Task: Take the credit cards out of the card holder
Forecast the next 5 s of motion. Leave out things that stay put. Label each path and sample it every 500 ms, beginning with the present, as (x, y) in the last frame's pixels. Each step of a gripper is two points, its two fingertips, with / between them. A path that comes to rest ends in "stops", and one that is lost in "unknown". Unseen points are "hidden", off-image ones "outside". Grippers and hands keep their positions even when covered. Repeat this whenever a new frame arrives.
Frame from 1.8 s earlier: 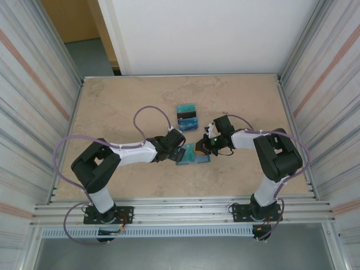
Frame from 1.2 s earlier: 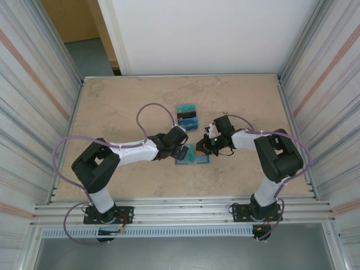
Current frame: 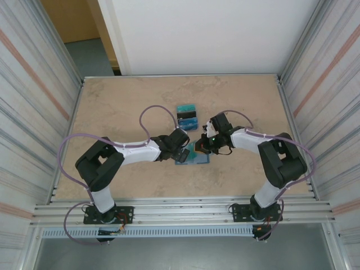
teal credit card: (191, 151) (199, 145) (190, 139) (190, 142) (189, 143) (179, 135) (178, 125) (179, 125) (180, 130) (182, 135) (183, 136)
robot's left gripper: (167, 143)/(184, 152) (167, 134)/(184, 144) (174, 125)/(183, 136) (186, 136)/(187, 140) (187, 142)/(187, 142) (177, 134)/(177, 134) (174, 125)/(174, 125) (174, 123)/(174, 124) (167, 117)/(173, 124) (181, 118)/(185, 128) (186, 130)/(187, 132)
robot's right gripper: (195, 149)/(195, 149) (200, 145)/(201, 145) (194, 139)/(194, 139) (191, 142)/(191, 142) (191, 143)/(194, 139) (197, 140)/(202, 134) (184, 134)/(187, 129) (181, 129)/(182, 127) (183, 132)/(183, 132) (186, 139)/(186, 139) (187, 140)/(187, 140)

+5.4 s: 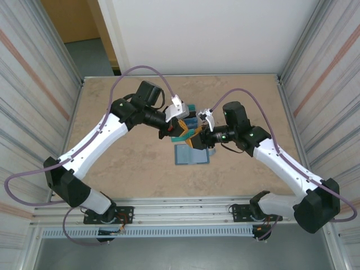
teal credit card: (183, 136) (183, 114) (186, 102) (187, 105) (186, 107) stops
robot's left gripper: (187, 131)/(187, 131) (183, 106)/(183, 106) (189, 96)/(190, 96) (191, 103)/(191, 103) (190, 100)/(190, 100) (189, 103)/(189, 103) (189, 103)/(190, 105) (188, 101)/(190, 107) (161, 93)/(175, 107) (130, 121)/(150, 125) (127, 128)/(147, 130)
robot's right gripper: (186, 140)/(189, 136) (195, 134)/(209, 126) (208, 123)/(227, 122) (212, 121)/(232, 122) (212, 122)/(232, 123) (212, 123)/(232, 124) (211, 123)/(231, 124) (212, 125)/(232, 126) (200, 139)/(216, 139) (179, 154)/(188, 152) (176, 160)/(186, 157)

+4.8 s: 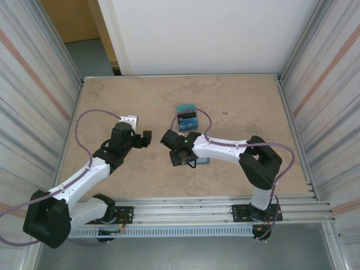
robot's left gripper: (127, 128)/(147, 130) (127, 129)/(147, 131) (127, 130)/(147, 132) (127, 131)/(147, 133) (128, 129)/(148, 131) (137, 131)/(157, 136) (155, 139)/(173, 148) (163, 143)/(181, 151) stops
robot's right gripper: (176, 159)/(185, 156) (177, 159)/(188, 156) (178, 159)/(187, 156) (181, 157)/(186, 156) (186, 156)/(193, 154) (195, 155)/(202, 154) (207, 153)/(214, 153) (208, 146)/(214, 147) (198, 150)/(201, 151) (190, 151)/(193, 152) (189, 154)/(193, 154)

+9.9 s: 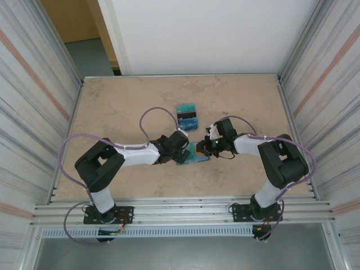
teal credit card: (190, 151) (192, 148) (195, 144) (189, 143) (187, 142) (187, 137) (186, 131) (186, 127) (187, 131) stops
robot's left gripper: (168, 141)/(184, 151) (168, 141)/(184, 151) (164, 136)/(181, 146) (167, 119)/(179, 130) (182, 130)/(184, 139) (184, 138)/(184, 139) (179, 132)/(179, 132) (178, 124)/(178, 124) (175, 120)/(180, 127) (182, 124)/(185, 132) (188, 133)/(188, 133)
robot's right gripper: (195, 150)/(195, 150) (192, 152)/(192, 152) (199, 145)/(199, 145) (192, 144)/(192, 144) (189, 145)/(189, 145) (191, 145)/(192, 144) (195, 139)/(202, 134) (188, 131)/(191, 127) (190, 130)/(190, 130) (192, 138)/(192, 137) (191, 138)/(194, 134)

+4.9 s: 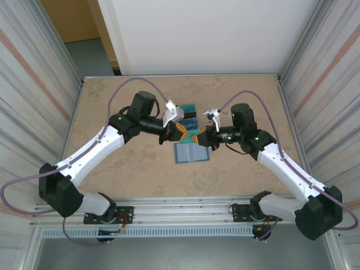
teal credit card: (189, 137) (186, 115) (184, 100) (185, 97) (187, 108) stops
robot's left gripper: (187, 134)/(187, 134) (181, 115)/(181, 115) (180, 97)/(181, 97) (184, 96)/(184, 96) (186, 106)/(186, 106) (186, 106)/(186, 106) (185, 104)/(186, 108) (180, 91)/(184, 101) (142, 101)/(160, 116) (107, 128)/(129, 130) (106, 130)/(126, 132)
robot's right gripper: (192, 137)/(192, 136) (200, 130)/(213, 121) (216, 119)/(235, 118) (220, 119)/(239, 121) (220, 119)/(240, 121) (220, 119)/(240, 122) (221, 119)/(240, 121) (227, 118)/(247, 122) (235, 121)/(256, 125) (237, 125)/(259, 130) (244, 127)/(264, 132)

